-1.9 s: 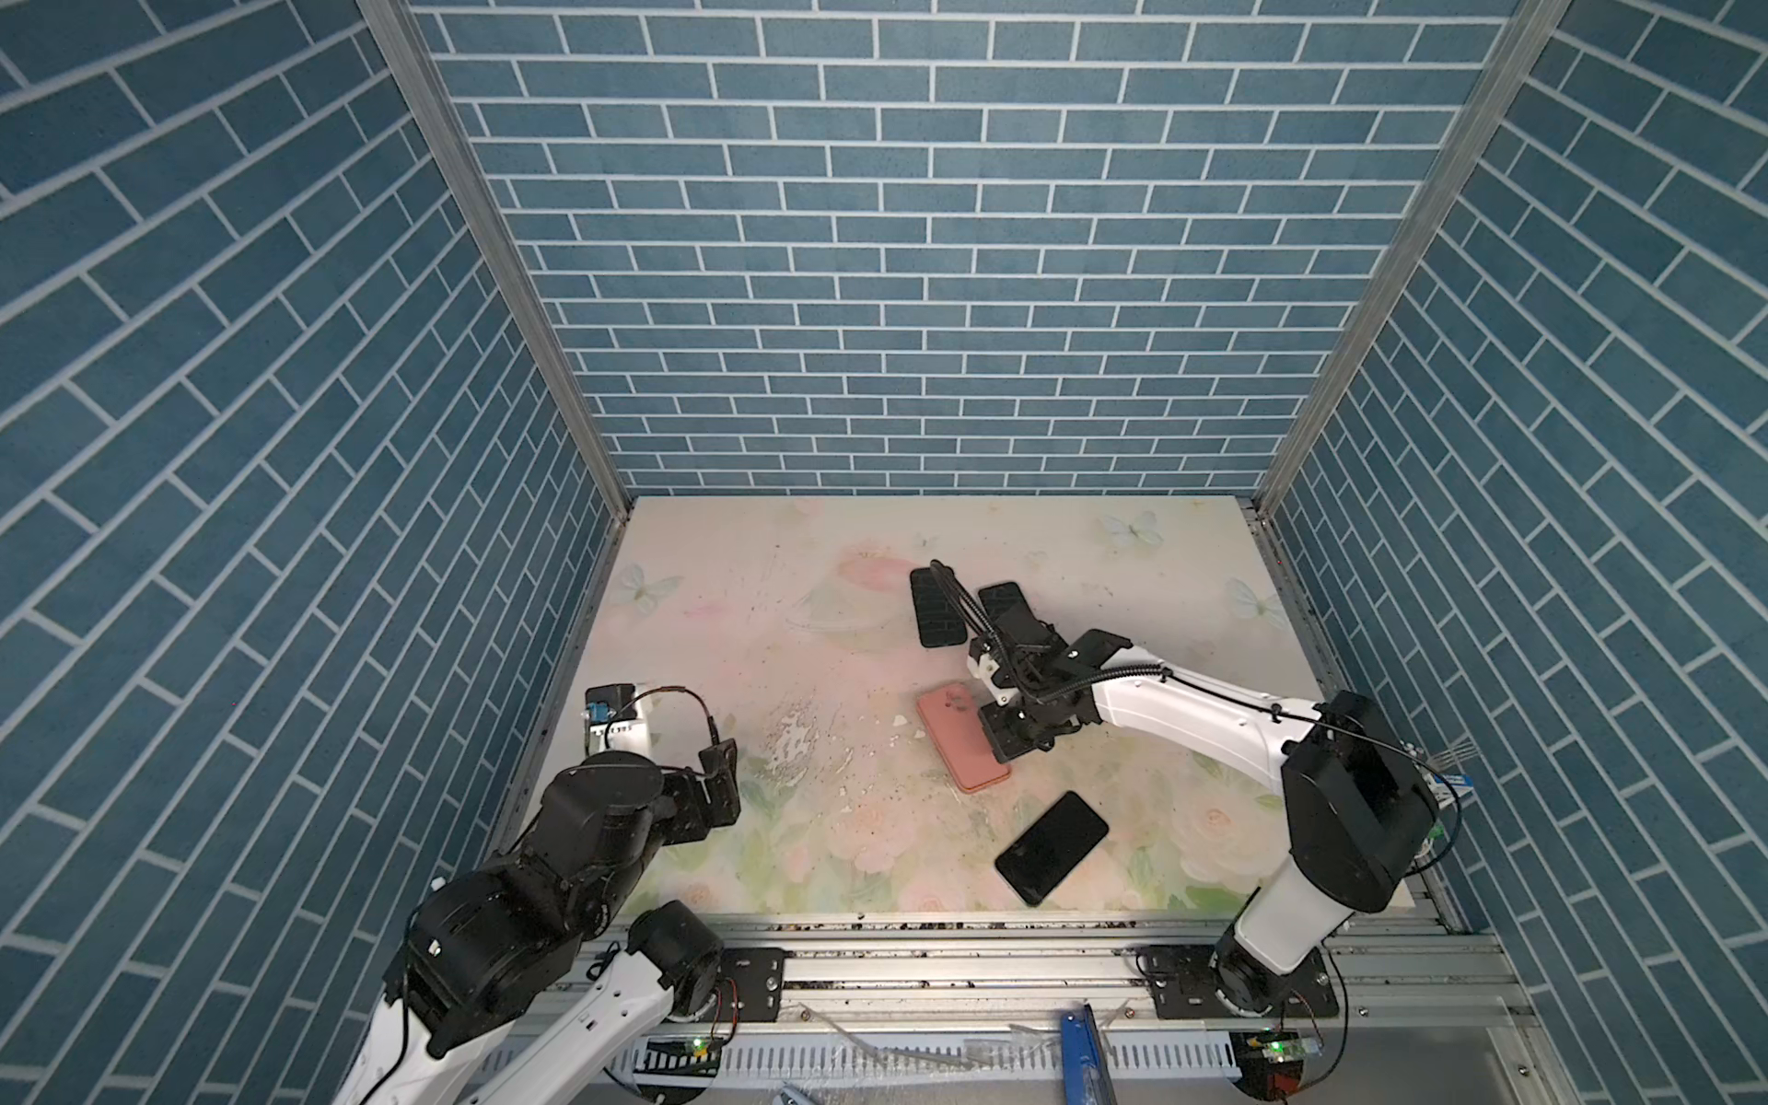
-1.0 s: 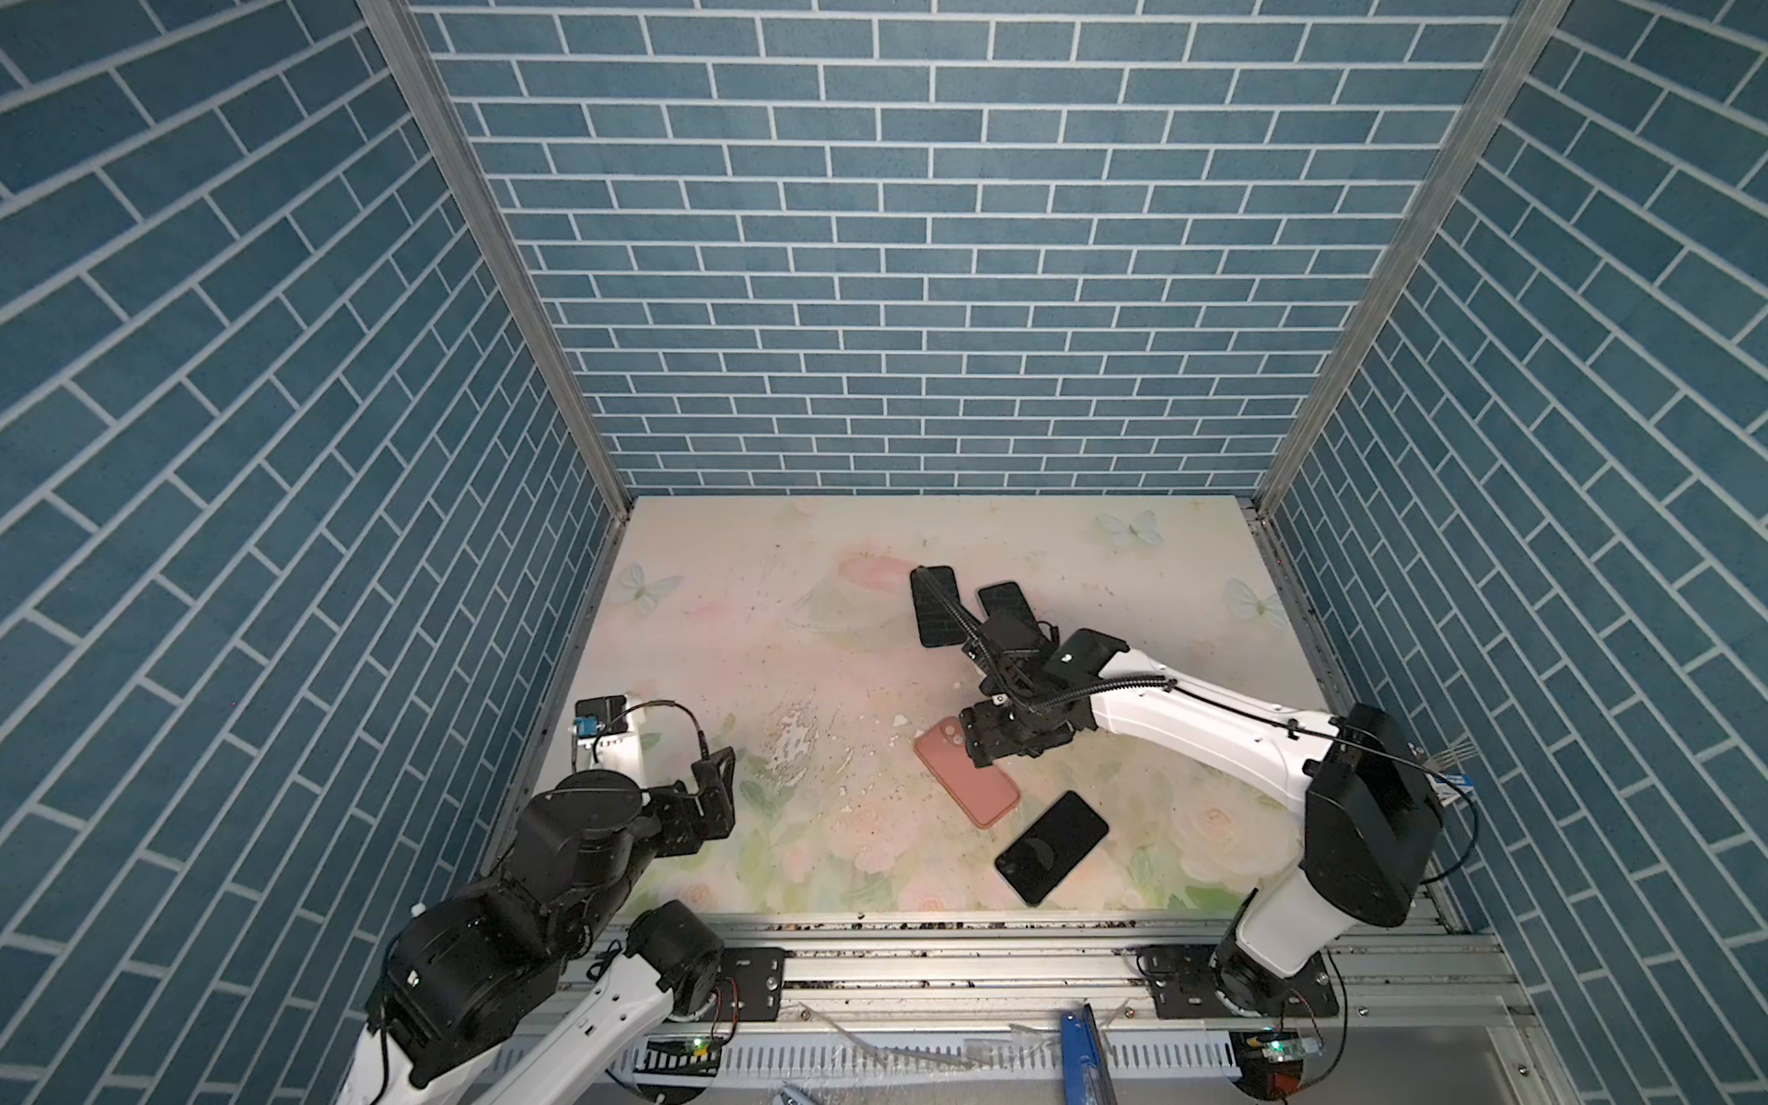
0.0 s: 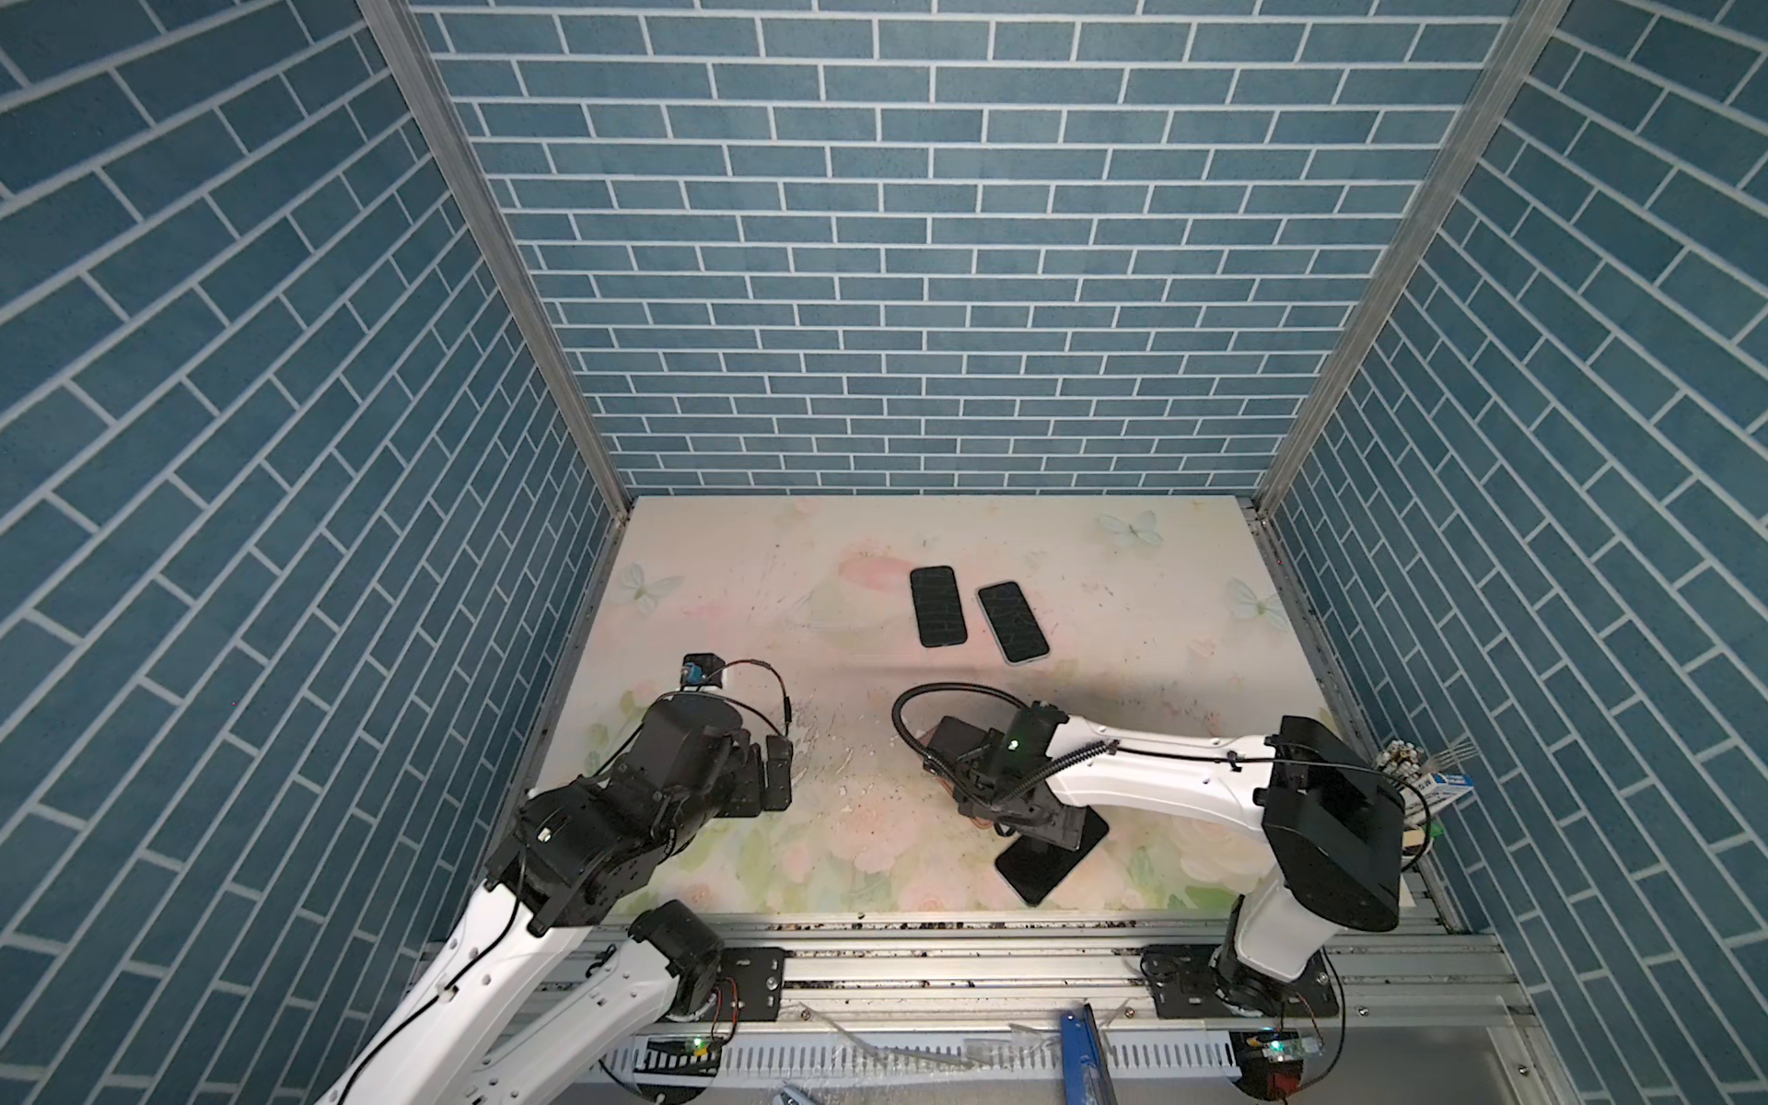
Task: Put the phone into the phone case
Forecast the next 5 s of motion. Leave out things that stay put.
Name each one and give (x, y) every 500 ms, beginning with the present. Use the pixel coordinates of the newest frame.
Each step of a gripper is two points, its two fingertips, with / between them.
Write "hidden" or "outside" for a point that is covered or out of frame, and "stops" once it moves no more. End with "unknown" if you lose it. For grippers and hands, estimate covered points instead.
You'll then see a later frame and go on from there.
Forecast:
black phone: (1052, 845) (1052, 845) (1052, 845) (1020, 814) (987, 789) (984, 790) (984, 790) (984, 790) (984, 790) (988, 782) (977, 751)
robot's left gripper: (707, 751)/(790, 749) (697, 750)/(781, 748) (697, 750)/(781, 748) (695, 751)/(778, 748) (692, 751)/(775, 749) (690, 752)/(773, 749) (690, 752)/(773, 749) (691, 752)/(774, 749) (691, 752)/(774, 749) (692, 750)/(775, 749) (761, 762)/(817, 764)
robot's right gripper: (988, 799)/(1059, 821) (1010, 828)/(1078, 863) (1022, 836)/(1067, 872) (1017, 812)/(1065, 839) (965, 725)/(1015, 707) (964, 789)/(1027, 771) (958, 811)/(1025, 800) (960, 826)/(1022, 816) (961, 825)/(1015, 817) (971, 817)/(1022, 806) (969, 792)/(1018, 771)

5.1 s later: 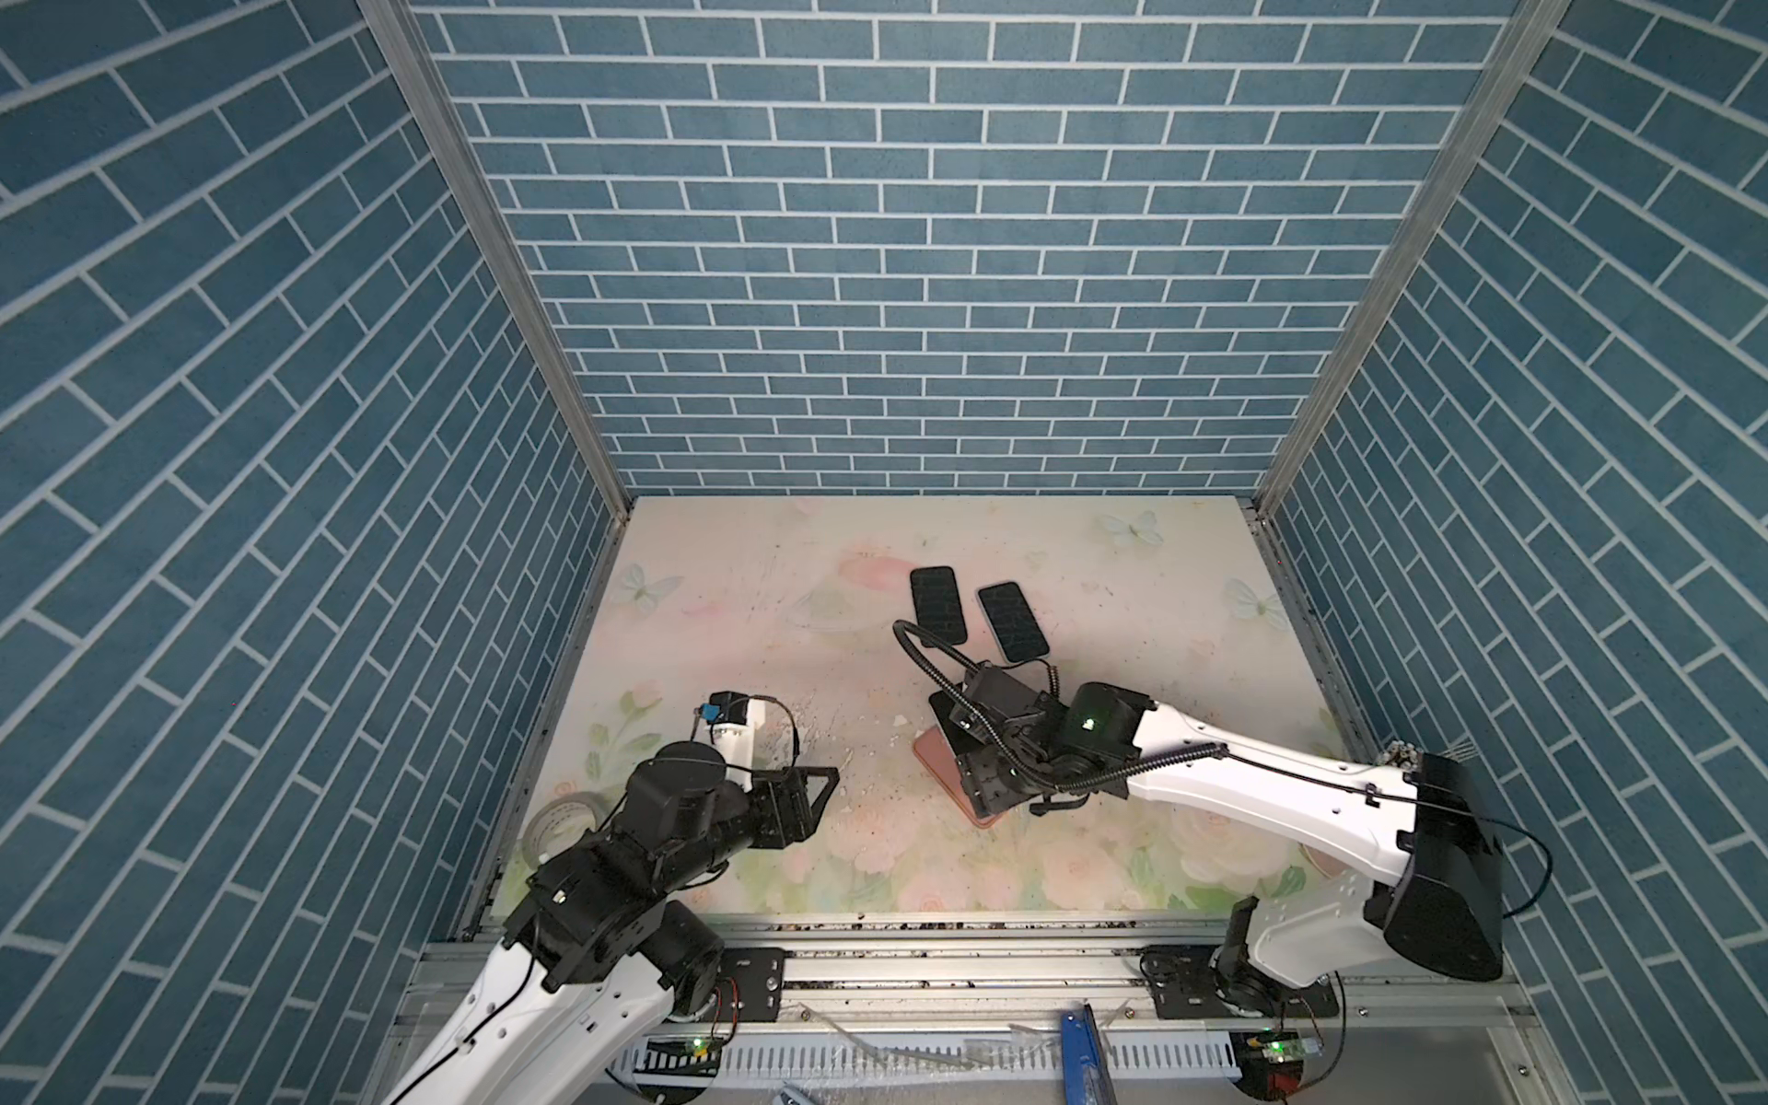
black phone: (972, 740) (970, 740) (964, 754) (957, 777) (956, 782) (945, 777) (917, 765) (903, 734) (902, 715) stops
robot's left gripper: (792, 776)/(837, 774) (835, 775)/(871, 764) (855, 771)/(891, 759) (877, 777)/(912, 764) (918, 773)/(937, 765) (934, 763)/(937, 762) (891, 750)/(894, 749) (863, 720)/(865, 718) (865, 707)/(865, 705) (853, 709)/(852, 707) (851, 712)/(850, 709)
robot's right gripper: (967, 786)/(1017, 763) (974, 787)/(1022, 761) (968, 804)/(1011, 771) (963, 844)/(999, 807) (960, 850)/(994, 812) (960, 847)/(995, 809) (1006, 780)/(1058, 745) (997, 746)/(1026, 743) (943, 739)/(947, 746) (941, 724)/(940, 727) (936, 727)/(936, 729)

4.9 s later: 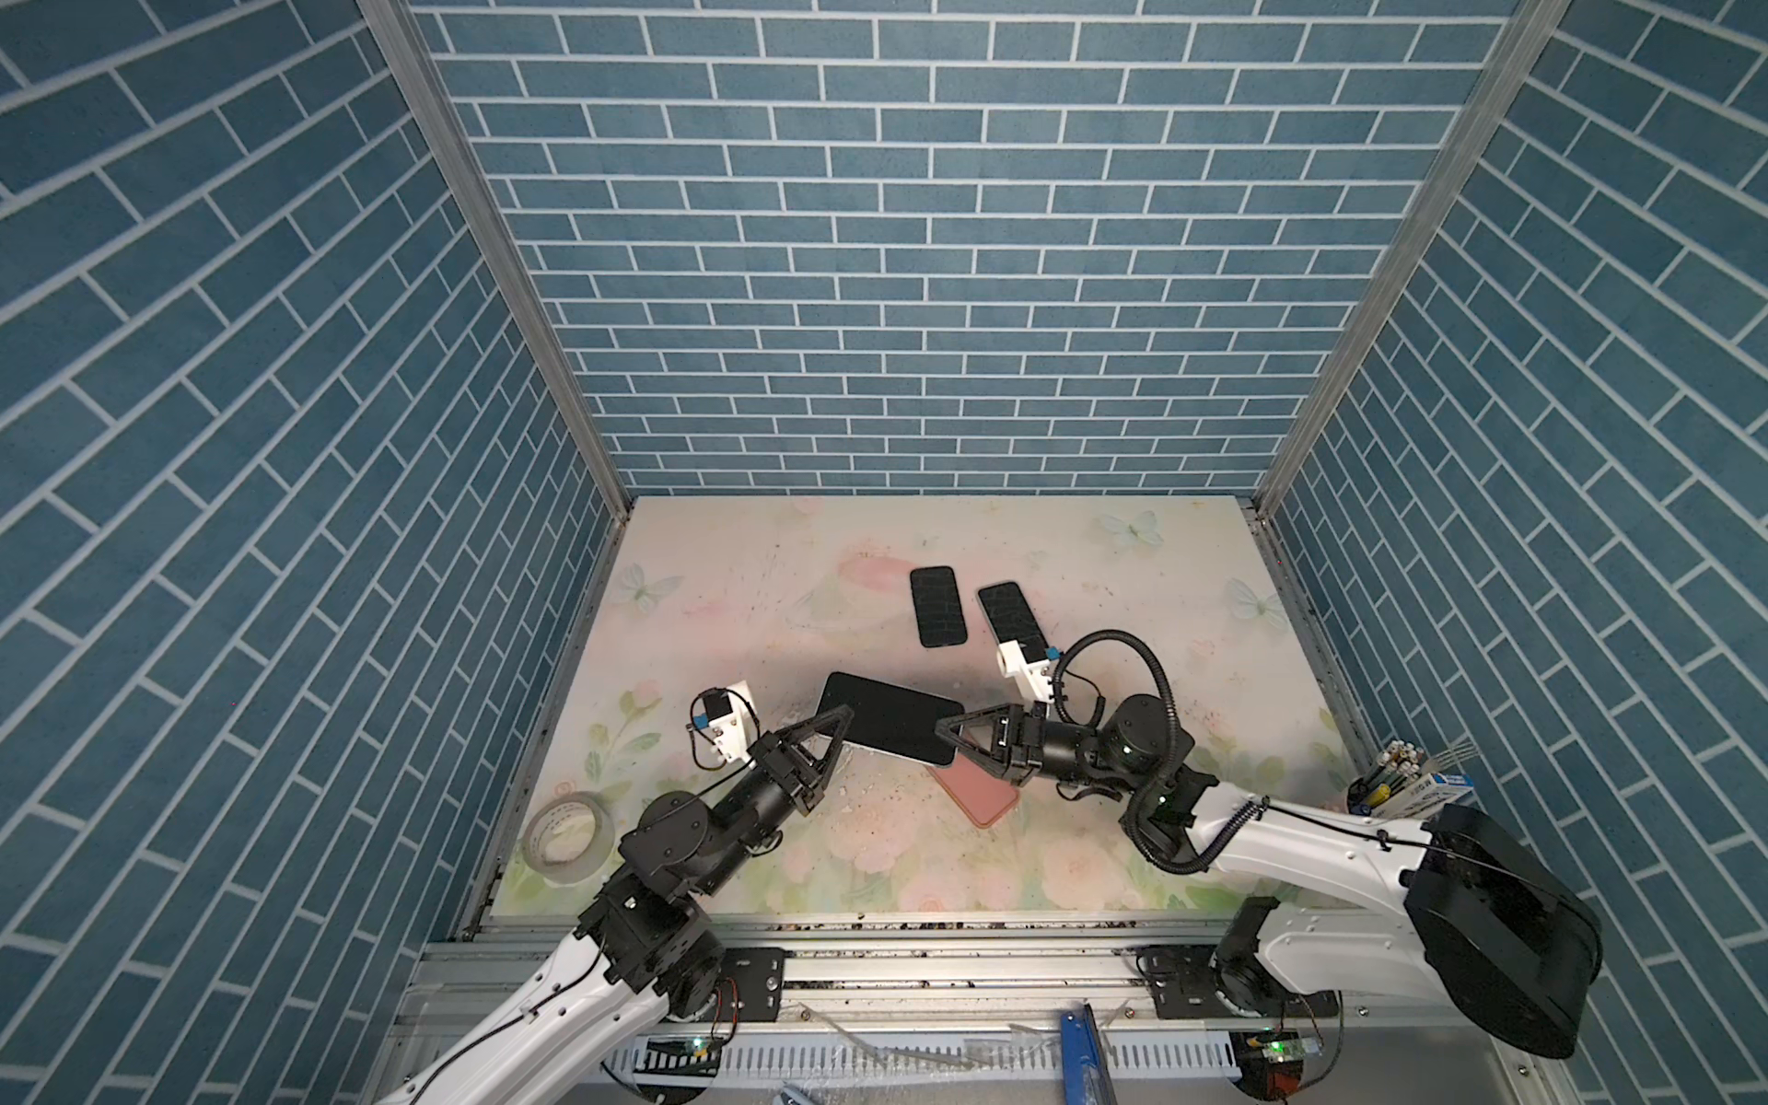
black phone: (889, 718) (909, 732) (997, 750) (1041, 754) (1052, 752) (1056, 751) (1051, 753) (1038, 746) (1009, 679) (1005, 657) (990, 683)
robot's left gripper: (851, 711)/(851, 709) (847, 746)/(852, 737) (820, 784)/(831, 775) (860, 755)/(875, 752) (916, 715)/(929, 718) (922, 733)/(928, 734) (888, 769)/(889, 769) (870, 743)/(902, 747) (846, 736)/(900, 738) (815, 744)/(875, 736) (812, 746)/(870, 730)
robot's right gripper: (937, 727)/(936, 729) (954, 736)/(954, 738) (1038, 756)/(1040, 758) (1075, 766)/(1078, 768) (1090, 766)/(1092, 767) (1083, 768)/(1086, 769) (1074, 772)/(1076, 773) (1069, 769)/(1071, 770) (1030, 664)/(1034, 665) stops

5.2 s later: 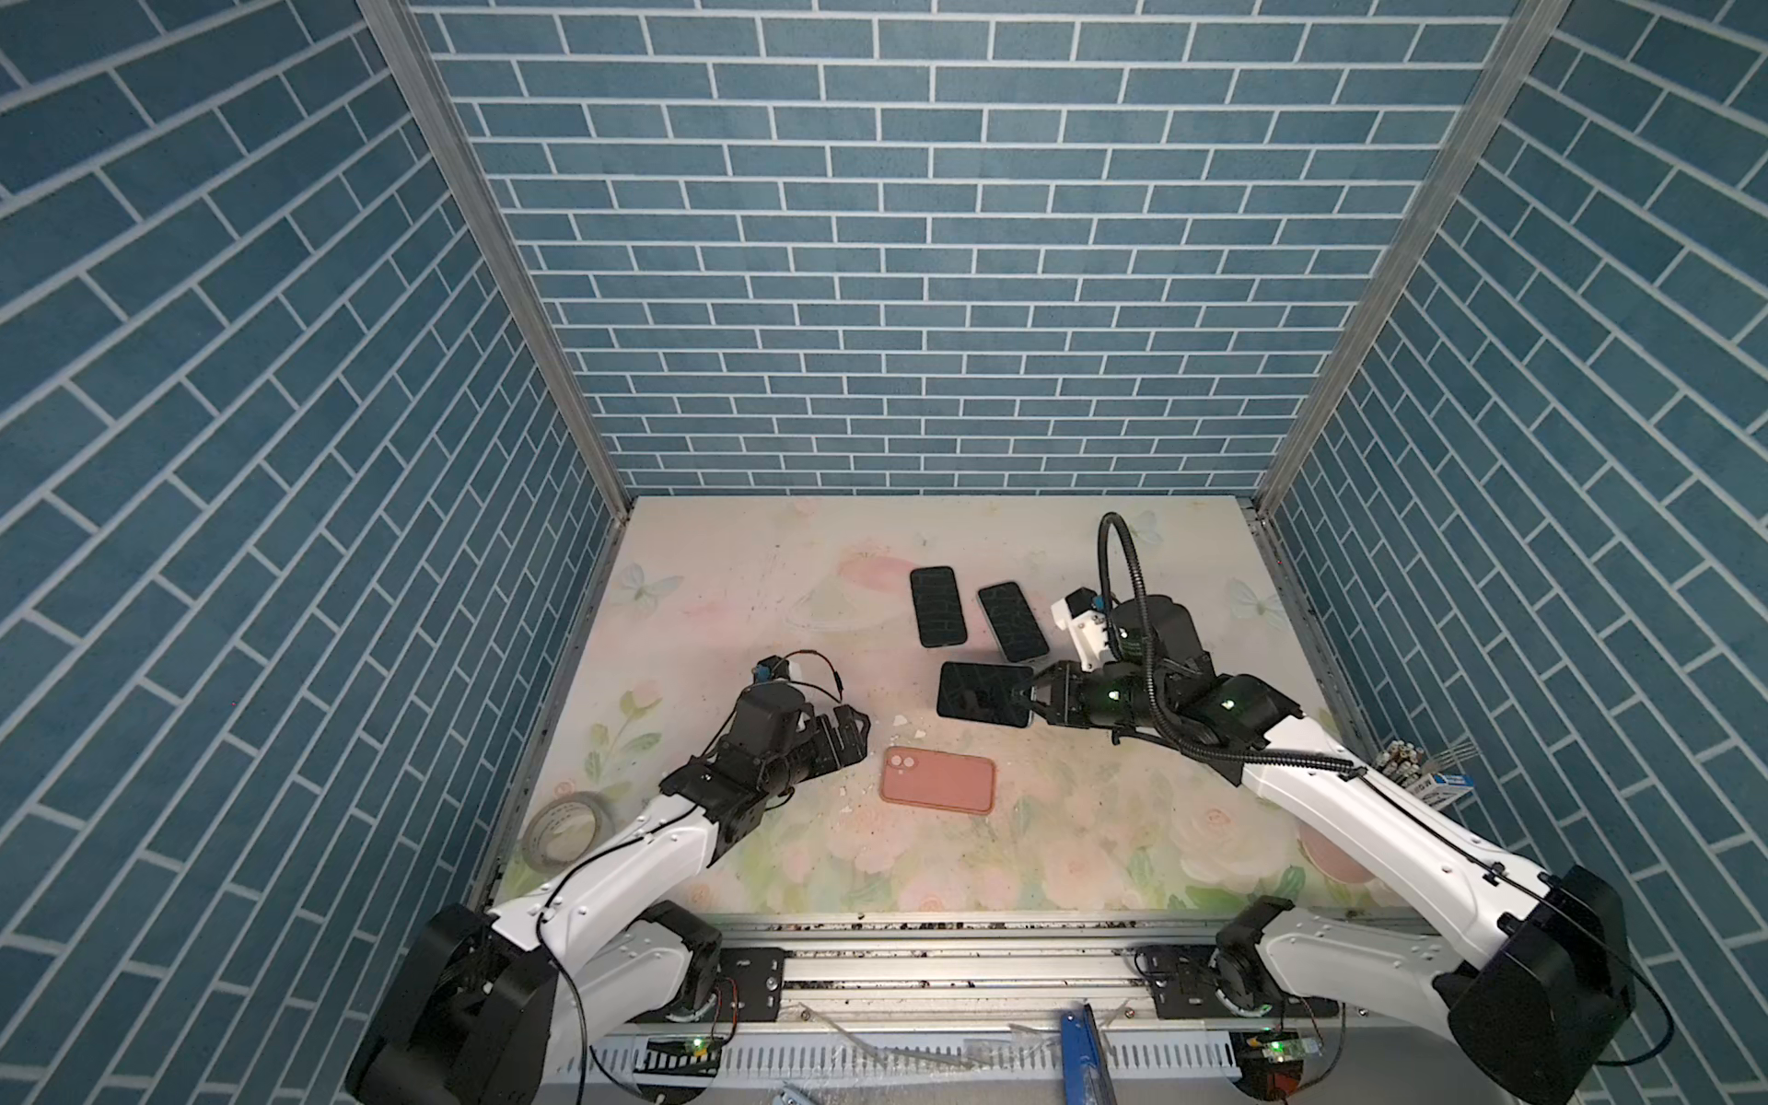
black phone: (984, 693) (982, 715) (978, 736) (967, 756) (955, 765) (952, 761) (949, 758) (941, 764) (931, 769) (918, 764) (915, 765)
robot's left gripper: (809, 740)/(866, 720) (812, 762)/(867, 740) (847, 780)/(887, 767) (862, 771)/(899, 759) stops
robot's right gripper: (1015, 691)/(1018, 692) (1035, 710)/(1039, 711) (1010, 739)/(1013, 741) (995, 754)/(998, 755) (990, 761)/(992, 762) (989, 753)/(991, 755) (991, 755)/(994, 757) (971, 765)/(974, 767) (968, 763)/(970, 765) (945, 758)/(948, 761) (944, 758)/(950, 763)

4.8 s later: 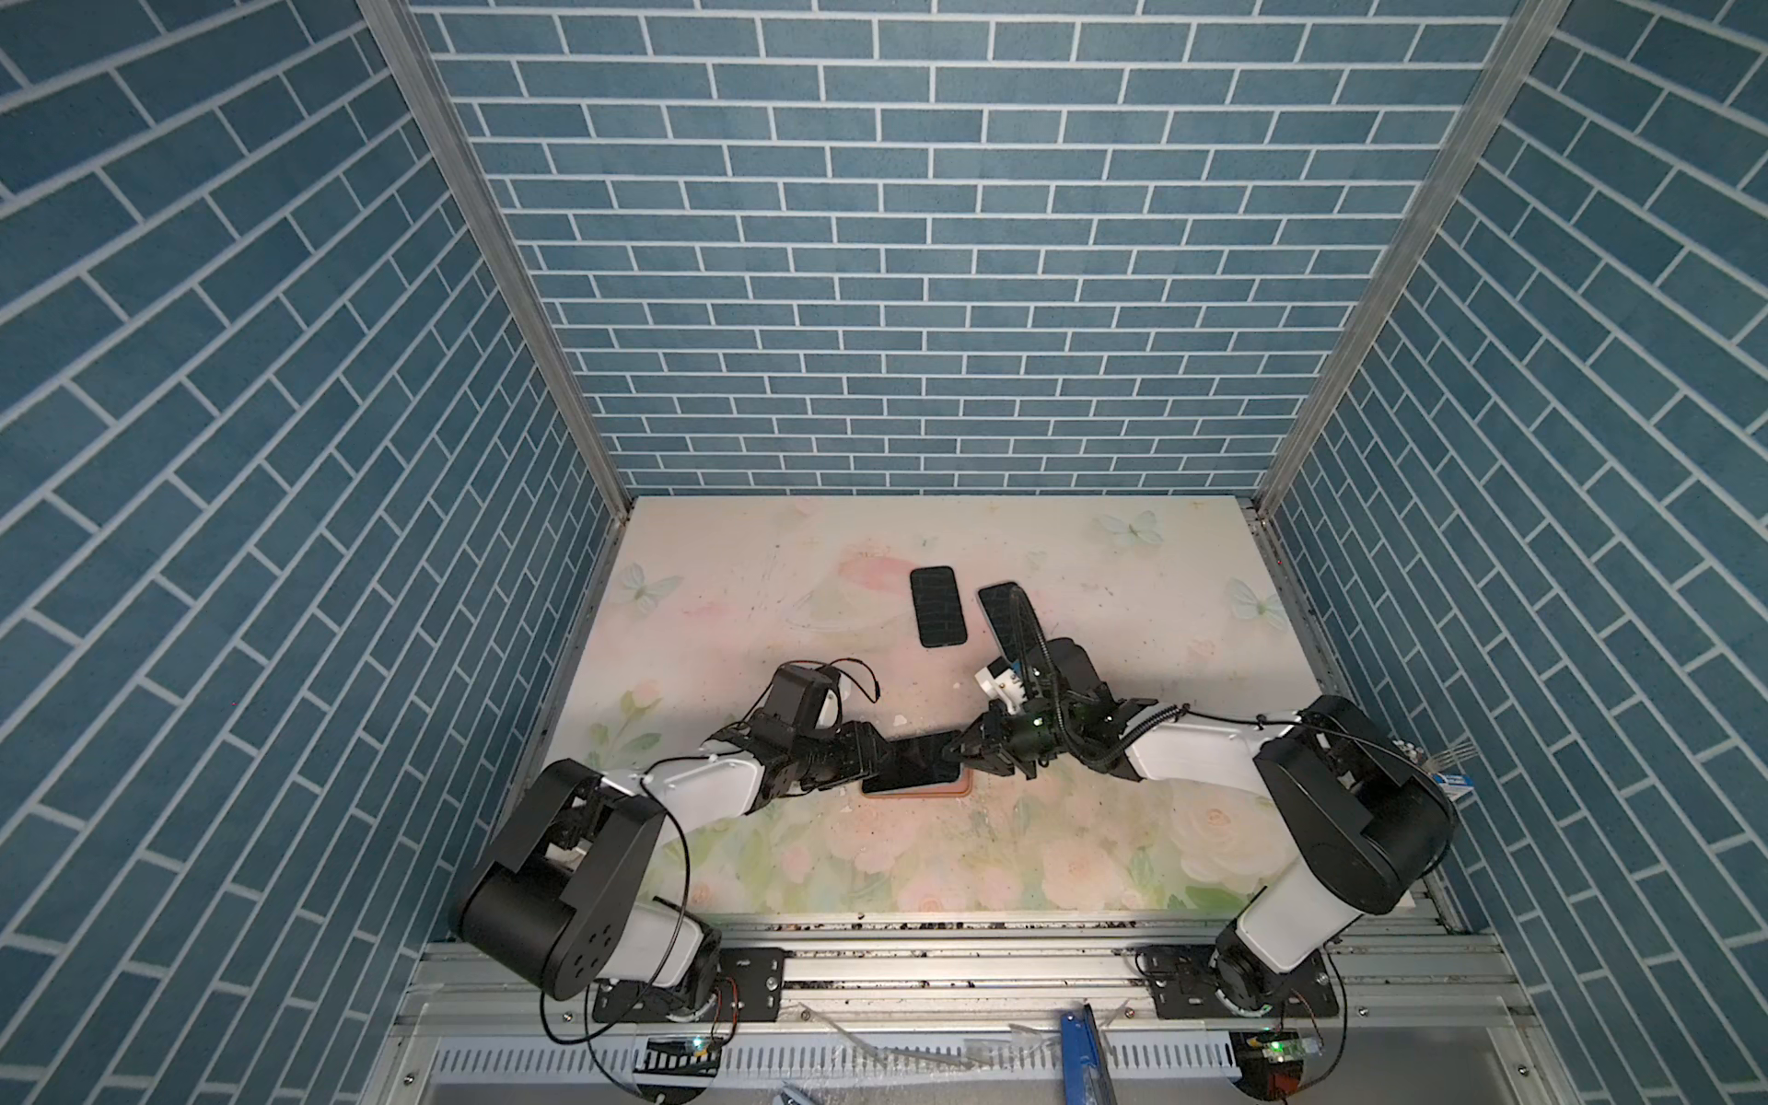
robot's right gripper: (943, 756)/(945, 759) (955, 754)/(971, 762) (976, 751)/(991, 756) (980, 766)/(992, 769) (984, 784)/(996, 787) (982, 796)/(992, 799) (982, 803)/(989, 805) (977, 802)/(985, 804) (989, 778)/(998, 780) stops

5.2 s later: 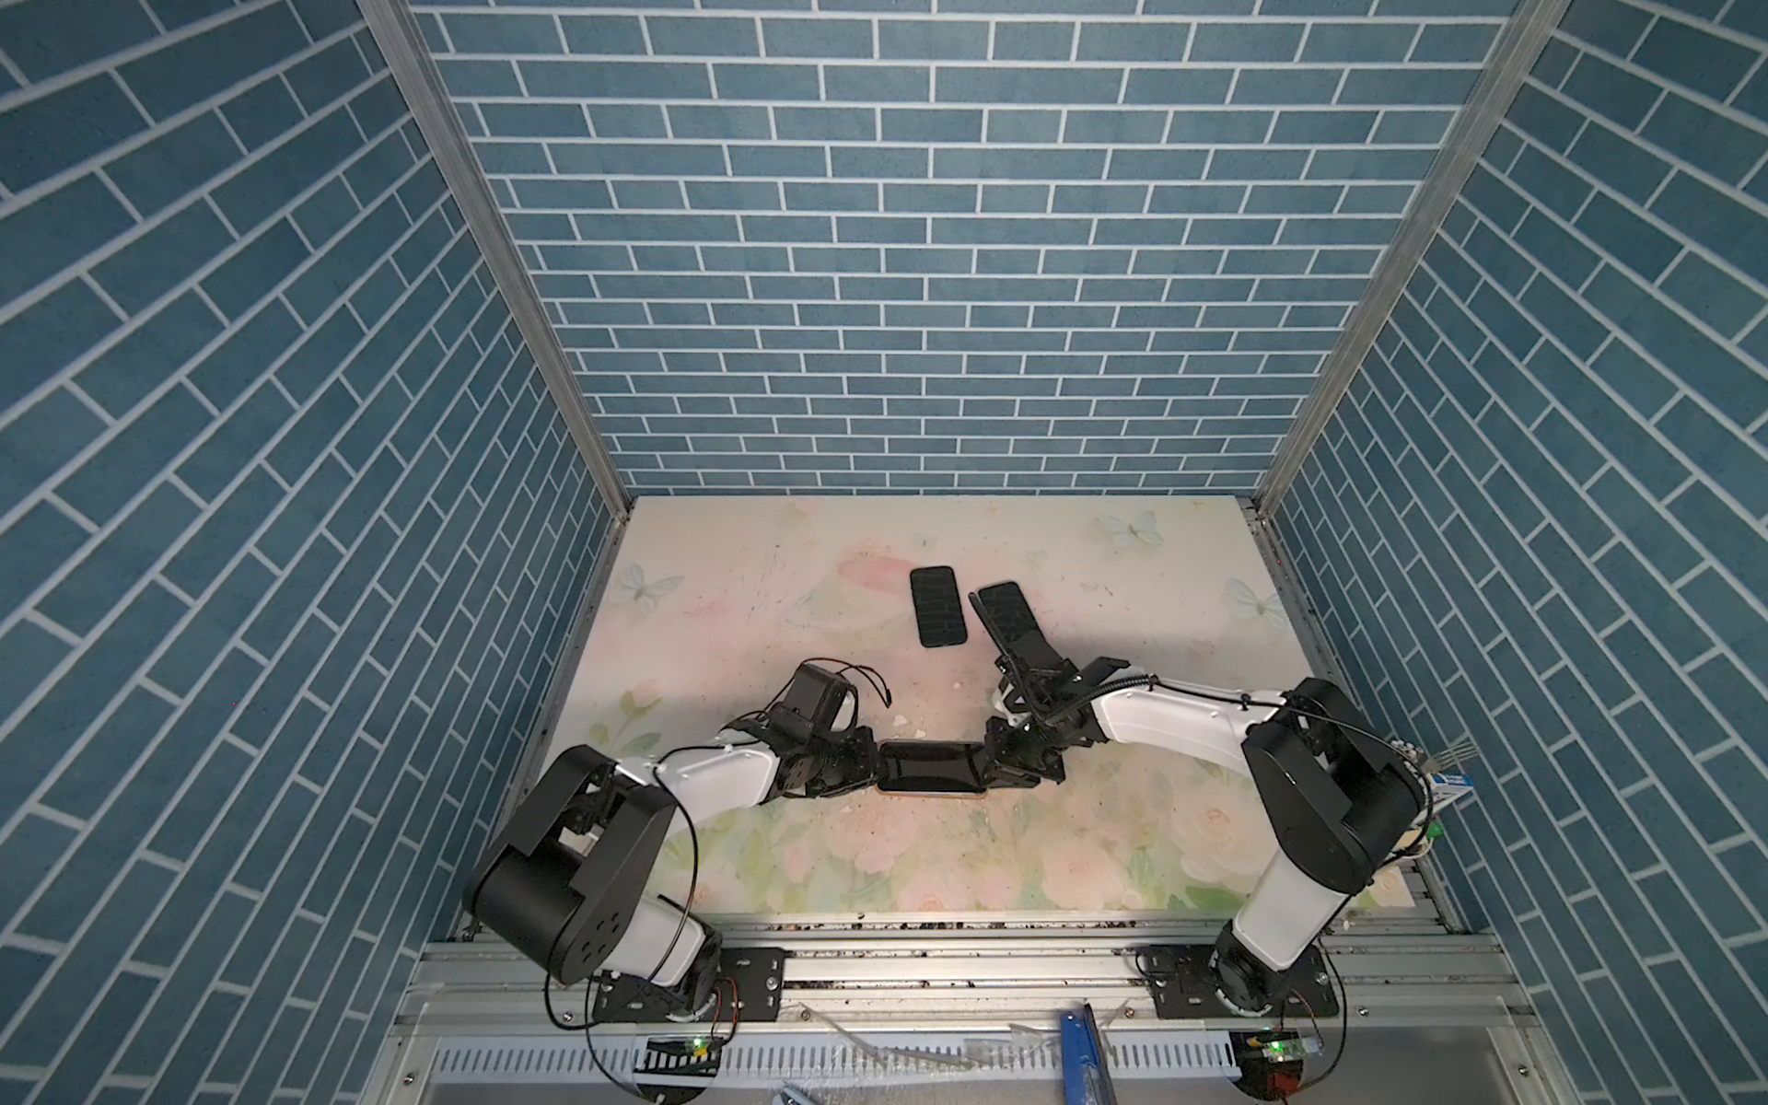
robot's left gripper: (879, 772)/(889, 769) (879, 769)/(884, 768) (879, 769)/(884, 767) (879, 769)/(884, 767) (879, 769)/(884, 767) (879, 769)/(884, 767) (879, 769)/(884, 767) (886, 767)/(890, 766) (886, 772)/(893, 770) (870, 785)/(883, 781) (907, 820)/(923, 818)
robot's right gripper: (980, 785)/(985, 786) (981, 785)/(986, 786) (984, 787)/(984, 787) (984, 789)/(984, 789) (984, 791)/(985, 791) (985, 793)/(986, 794) (985, 795)/(986, 795) (911, 825)/(911, 825) (915, 825)/(929, 825) (990, 715)/(1007, 718) (978, 725)/(997, 728)

